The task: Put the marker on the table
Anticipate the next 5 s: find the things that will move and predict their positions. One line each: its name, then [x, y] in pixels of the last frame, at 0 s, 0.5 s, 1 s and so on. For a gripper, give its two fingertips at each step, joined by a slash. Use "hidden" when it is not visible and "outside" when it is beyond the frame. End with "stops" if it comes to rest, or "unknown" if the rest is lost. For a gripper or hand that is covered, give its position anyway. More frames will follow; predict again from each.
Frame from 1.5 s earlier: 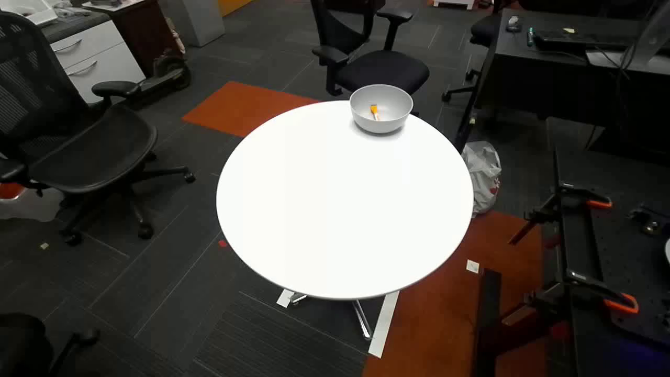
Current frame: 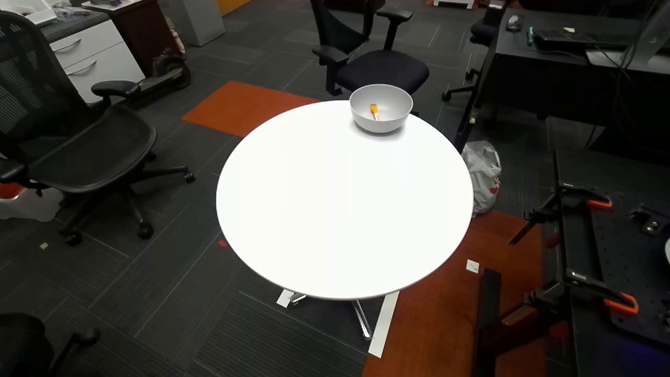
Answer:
gripper: outside/[491, 23] [447, 33]/[417, 47] [425, 52]/[391, 61] [414, 73]/[381, 81] [414, 73]/[381, 81] [408, 75]/[375, 83] [398, 87]/[367, 94] [395, 99]/[365, 104] [396, 109]/[366, 115] [392, 117]/[371, 121] [383, 118]/[378, 119]

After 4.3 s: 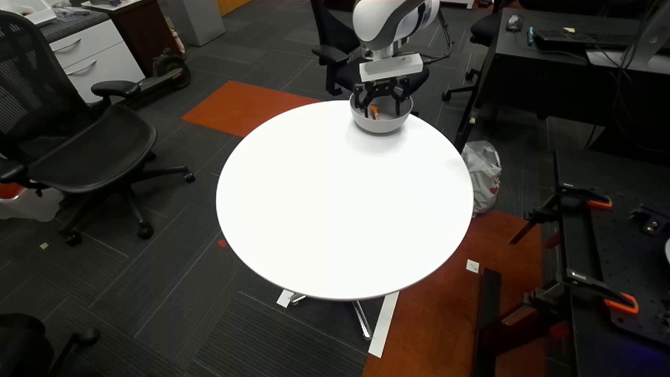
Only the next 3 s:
orange-capped marker: [376, 115] [378, 112] [380, 109] [383, 82] [372, 97] [355, 127] [347, 153]
gripper: [397, 113]/[368, 119] [387, 118]/[374, 120] [383, 111]/[379, 111] [385, 79]/[381, 80] [373, 85]/[369, 87] [348, 122]/[344, 125] [345, 142]/[343, 146]

